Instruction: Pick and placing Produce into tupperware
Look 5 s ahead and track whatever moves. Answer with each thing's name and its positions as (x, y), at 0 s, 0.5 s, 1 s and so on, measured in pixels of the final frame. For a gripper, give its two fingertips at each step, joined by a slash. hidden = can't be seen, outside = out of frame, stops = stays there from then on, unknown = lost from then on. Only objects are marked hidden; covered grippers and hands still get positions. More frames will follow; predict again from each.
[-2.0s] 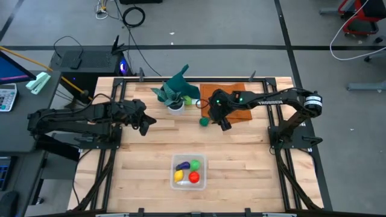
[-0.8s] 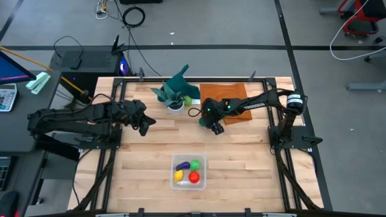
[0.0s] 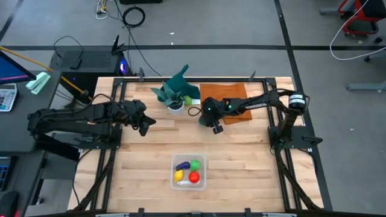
dark green toy pepper: (203, 121) (199, 118) (204, 135) (213, 158) (198, 163) (183, 165) (184, 175) (183, 175) (184, 173) (186, 172) (187, 171)
robot's left gripper: (156, 121)/(156, 122) (156, 121)/(156, 122) (156, 121)/(156, 122) (155, 125)/(155, 126) (154, 129)/(154, 130) stops
robot's right gripper: (204, 123)/(202, 118) (198, 119)/(197, 112) (204, 138)/(202, 132) (217, 161)/(215, 155) (201, 182)/(199, 175) (184, 173)/(184, 166) (186, 181)/(185, 174) (186, 179)/(184, 172) (185, 177)/(183, 169) (186, 177)/(184, 169) (188, 172)/(186, 162)

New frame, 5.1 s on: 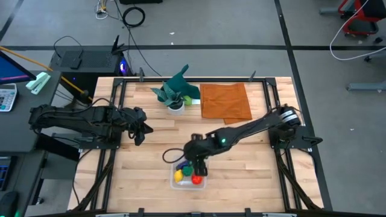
robot's right gripper: (190, 166)/(189, 156) (212, 135)/(215, 127) (223, 114)/(228, 109) (220, 113)/(225, 109) (210, 108)/(213, 104) (200, 107)/(203, 102) (193, 111)/(195, 105) (193, 109)/(195, 104) (193, 109)/(195, 104) (190, 107)/(192, 102) (190, 107)/(192, 103)

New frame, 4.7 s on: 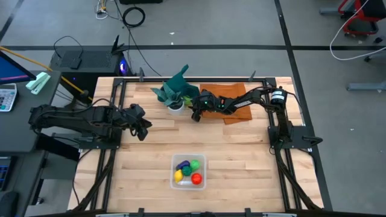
light green toy pear: (187, 100) (187, 100) (187, 100) (187, 99) (188, 101) (189, 104) (190, 106) stops
robot's right gripper: (188, 106)/(190, 102) (190, 107)/(192, 103) (190, 106)/(192, 103) (189, 103)/(190, 102) (191, 103)/(191, 103) (192, 107)/(192, 107) (195, 110)/(195, 110) (196, 115)/(196, 115) (200, 112)/(201, 111) (203, 108)/(205, 106) (195, 112)/(200, 104)

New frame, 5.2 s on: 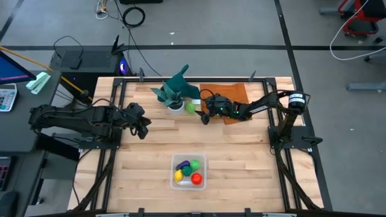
light green toy pear: (191, 107) (191, 107) (190, 107) (189, 107) (189, 107) (191, 106) (199, 113) (206, 133) (200, 146) (193, 158) (188, 170)
robot's right gripper: (195, 110)/(202, 101) (191, 113)/(198, 103) (188, 115)/(194, 105) (186, 114)/(192, 105) (188, 111)/(191, 105) (190, 110)/(194, 105) (199, 117)/(201, 111) (206, 137)/(207, 130) (214, 165)/(216, 158) (204, 172)/(206, 165) (191, 178)/(191, 170)

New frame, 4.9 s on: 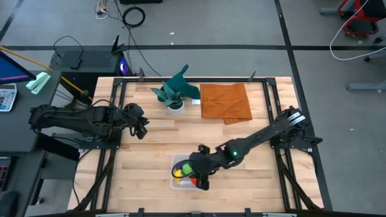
light green toy pear: (188, 169) (188, 177) stops
robot's right gripper: (191, 176)/(192, 168) (191, 187)/(192, 179) (189, 185)/(190, 178) (188, 182)/(188, 175) (187, 181)/(188, 174) (188, 182)/(188, 173) (188, 183)/(189, 175) (190, 183)/(190, 174) (191, 175)/(191, 164) (195, 145)/(196, 135) (215, 128)/(217, 121)

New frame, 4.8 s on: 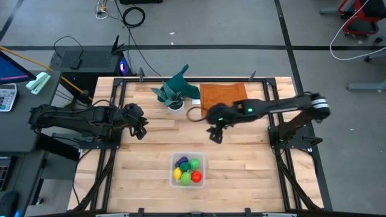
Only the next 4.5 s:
robot's left gripper: (147, 120)/(149, 122) (147, 120)/(149, 122) (147, 120)/(149, 122) (147, 120)/(149, 122) (147, 120)/(149, 122) (146, 120)/(148, 122) (145, 120)/(147, 123) (146, 120)/(148, 122) (150, 101)/(152, 103) (122, 97)/(123, 98)
robot's right gripper: (207, 131)/(209, 123) (223, 120)/(225, 116) (232, 117)/(232, 116) (239, 113)/(239, 113) (240, 115)/(240, 115) (242, 116)/(242, 116) (240, 118)/(240, 118) (238, 121)/(238, 121) stops

